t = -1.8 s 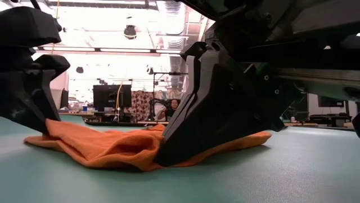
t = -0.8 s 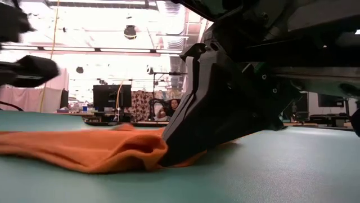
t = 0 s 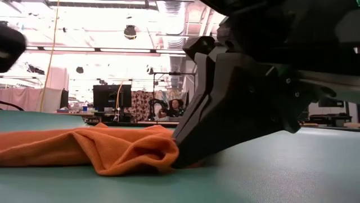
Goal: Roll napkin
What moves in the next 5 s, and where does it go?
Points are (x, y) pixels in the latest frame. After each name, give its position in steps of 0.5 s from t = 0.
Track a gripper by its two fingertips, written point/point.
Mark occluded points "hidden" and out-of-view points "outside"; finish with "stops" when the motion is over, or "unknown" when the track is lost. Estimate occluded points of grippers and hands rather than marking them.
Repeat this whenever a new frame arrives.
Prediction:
orange napkin: (82, 149) (82, 149) (141, 166) (157, 166) (127, 155) (108, 146) (100, 144) (98, 145) (92, 145) (110, 144) (124, 142)
robot's left gripper: outside (20, 118)/(19, 118) (14, 159)/(13, 159) (26, 158)/(25, 159) (57, 149)/(57, 149) (76, 130)/(76, 131) (92, 79)/(92, 80) (50, 118)/(50, 118) (45, 142)/(45, 142) (95, 142)/(95, 142) (99, 107)/(99, 107)
robot's right gripper: (174, 193)/(173, 191) (178, 197)/(177, 195) outside outside (224, 54)/(223, 53) (160, 150)/(161, 149) (143, 162)/(144, 161) (107, 113)/(108, 113) (147, 141)/(148, 141) (185, 150)/(186, 150) (195, 140)/(195, 139)

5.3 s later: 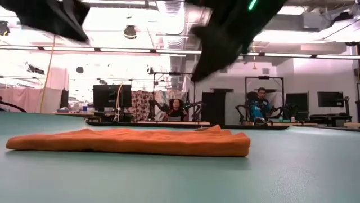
orange napkin: (133, 142) (133, 142) (133, 142) (133, 138) (133, 135) (137, 136) (141, 137) stops
robot's left gripper: (87, 40)/(87, 40) outside (53, 75)/(53, 75) (53, 135)/(53, 135) (70, 138)/(70, 138) (70, 154)/(70, 154) (64, 158)/(64, 158) (63, 161)/(63, 161) (61, 165)/(61, 165) (60, 166)/(60, 166) (65, 135)/(65, 135)
robot's right gripper: (190, 84)/(191, 84) (224, 38)/(223, 39) (203, 97)/(203, 97) (193, 141)/(193, 141) (195, 163)/(196, 162) (199, 165)/(199, 164) (205, 69)/(204, 70) (201, 148)/(196, 132) (208, 171)/(204, 151) (222, 186)/(218, 170) (222, 180)/(222, 178)

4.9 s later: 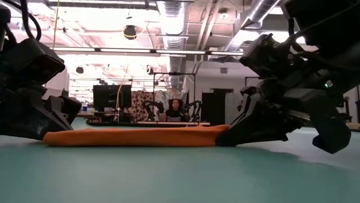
orange napkin: (142, 137) (138, 138) (146, 134) (138, 125) (133, 125) (126, 126) (120, 126) (121, 126) (124, 129) (127, 132) (131, 133)
robot's left gripper: (65, 148)/(65, 148) (85, 114)/(85, 114) (87, 147)/(87, 147) (72, 159)/(72, 159) (70, 162)/(70, 162) (83, 167)/(83, 167) (64, 145)/(64, 145) (66, 84)/(66, 84) (81, 98)/(81, 98) (80, 128)/(80, 128) (73, 137)/(73, 137)
robot's right gripper: (221, 180)/(221, 178) (219, 177)/(219, 176) (222, 144)/(222, 144) (209, 129)/(210, 130) (201, 126)/(202, 127) (184, 143)/(185, 144) (193, 151)/(194, 152) (194, 152)/(195, 153) (194, 152)/(195, 153) (194, 152)/(195, 153) (187, 142)/(192, 144)

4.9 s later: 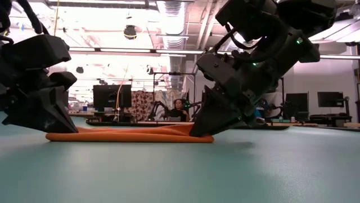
orange napkin: (130, 134) (134, 131) (135, 131) (129, 135) (138, 135) (142, 136) (145, 136) (145, 136) (146, 136) (151, 134) (151, 134)
robot's left gripper: (74, 136)/(74, 136) (69, 142)/(69, 142) (69, 142)/(69, 142) (66, 144)/(66, 144) (73, 145)/(73, 145) (87, 124)/(87, 124) (99, 108)/(99, 108) (98, 120)/(98, 120) (88, 150)/(88, 150) (85, 154)/(85, 154) (85, 154)/(85, 154)
robot's right gripper: (189, 143)/(193, 145) (196, 123)/(203, 126) (181, 93)/(184, 93) (185, 148)/(187, 147) (202, 159)/(204, 159) (208, 161)/(210, 160) (208, 161)/(209, 160) (207, 160)/(208, 160) (206, 152)/(208, 152) (211, 99)/(212, 98) (200, 100)/(198, 93)

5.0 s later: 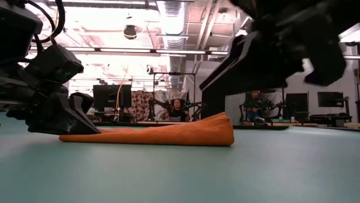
orange napkin: (151, 134) (147, 136) (147, 136) (145, 136) (151, 135) (162, 135) (160, 132) (152, 129) (148, 128) (144, 127) (141, 127)
robot's left gripper: (85, 154)/(85, 154) (85, 155)/(85, 155) (83, 157)/(83, 157) (83, 153)/(83, 153) (102, 113)/(102, 113) (116, 136)/(116, 136) (105, 147)/(105, 147) (90, 157)/(90, 157) (79, 163)/(79, 163) (73, 166)/(73, 166) (75, 166)/(75, 166)
robot's right gripper: (200, 100)/(198, 93) (207, 156)/(203, 142) (212, 193)/(214, 178) (216, 183)/(216, 181) (223, 174)/(223, 173) (225, 149)/(225, 150) (217, 135)/(218, 138) (208, 128)/(210, 132) (200, 123)/(202, 127) (204, 134)/(206, 137) (200, 133)/(201, 136)

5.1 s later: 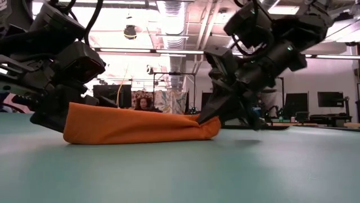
orange napkin: (138, 126) (138, 126) (127, 127) (125, 123) (125, 122) (125, 124) (128, 127) (131, 131) (132, 131) (134, 130) (136, 129)
robot's left gripper: (74, 165)/(74, 165) (76, 165)/(76, 165) (74, 169)/(74, 169) (69, 136)/(69, 136) (71, 81)/(71, 81) (89, 107)/(89, 107) (95, 114)/(95, 114) (77, 134)/(77, 134) (74, 139)/(74, 139) (71, 141)/(71, 141) (70, 142)/(70, 142)
robot's right gripper: (193, 126)/(195, 128) (196, 131)/(198, 133) (184, 143)/(186, 144) (187, 148)/(189, 150) (187, 149)/(189, 150) (186, 148)/(189, 150) (186, 148)/(188, 150) (185, 147)/(188, 149) (180, 137)/(184, 141) (175, 116)/(182, 122) (174, 112)/(176, 113)

